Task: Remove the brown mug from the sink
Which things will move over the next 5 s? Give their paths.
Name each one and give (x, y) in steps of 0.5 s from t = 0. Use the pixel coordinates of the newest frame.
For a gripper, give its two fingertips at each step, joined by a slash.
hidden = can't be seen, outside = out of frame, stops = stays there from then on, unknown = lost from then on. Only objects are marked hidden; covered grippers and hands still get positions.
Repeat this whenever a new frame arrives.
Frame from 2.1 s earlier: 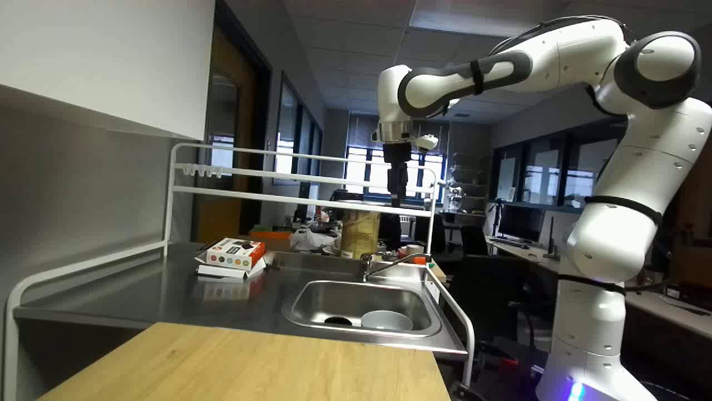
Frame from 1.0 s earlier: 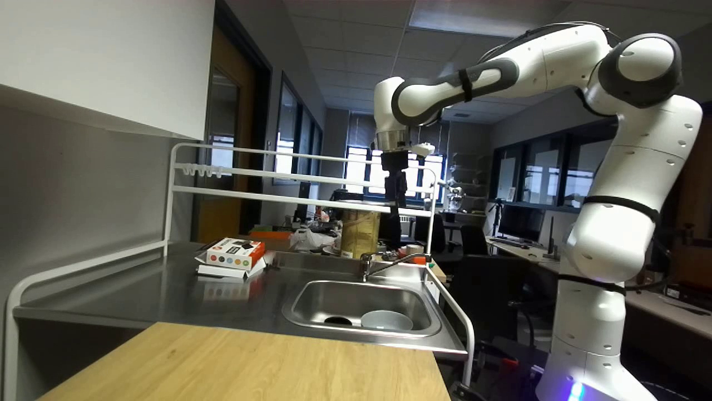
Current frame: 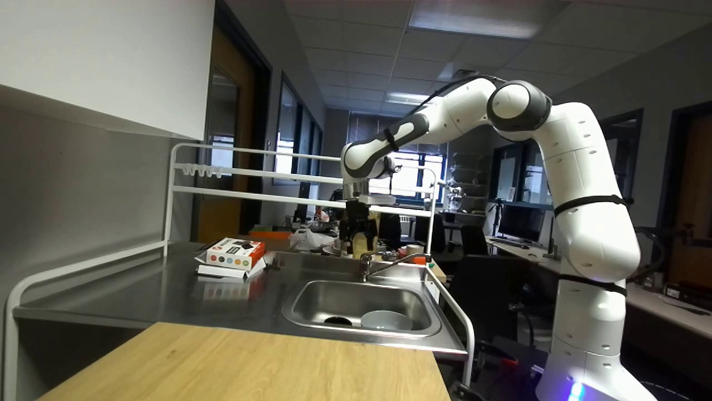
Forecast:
gripper: (370, 249)/(352, 253) (354, 274)/(332, 280) (346, 302)/(323, 311) (349, 318)/(326, 327) (350, 318)/(326, 326) (347, 316)/(322, 321) (339, 308)/(314, 312) (333, 317)/(307, 321) (333, 318)/(306, 322) stops

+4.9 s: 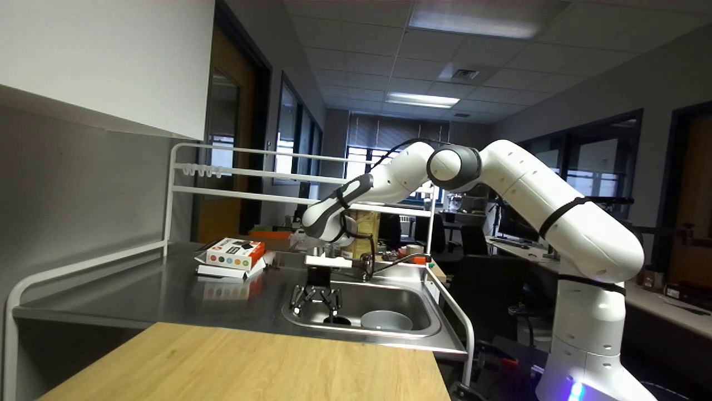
brown mug: (338, 332) (338, 332) (339, 332) (345, 332) (350, 330) (349, 323) (352, 310) (350, 280) (329, 237) (303, 241) (289, 258)
gripper: (330, 324)/(301, 323) (333, 321)/(304, 321) (347, 332)/(319, 334) (346, 332)/(329, 335) (336, 333)/(333, 333) (330, 327)/(327, 327) (337, 309)/(334, 309) (337, 278)/(334, 278) (316, 235)/(312, 235) (288, 237)/(286, 237) (279, 258)/(276, 259)

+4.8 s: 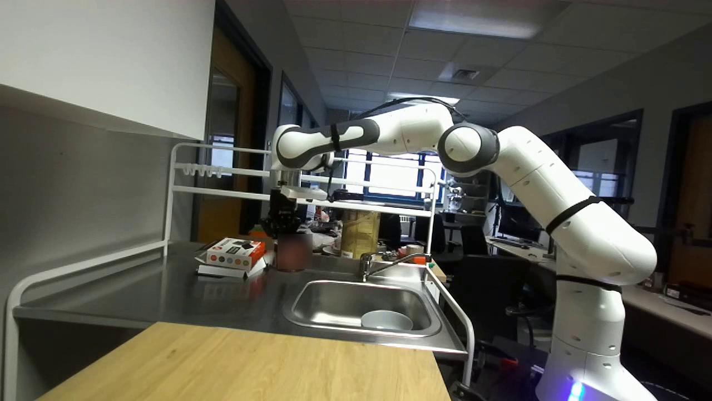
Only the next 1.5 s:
brown mug: (293, 252) (283, 267) (280, 281) (280, 283)
gripper: (281, 251)/(279, 251) (275, 267)/(273, 267) (273, 281)/(271, 282) (279, 274)/(267, 278)

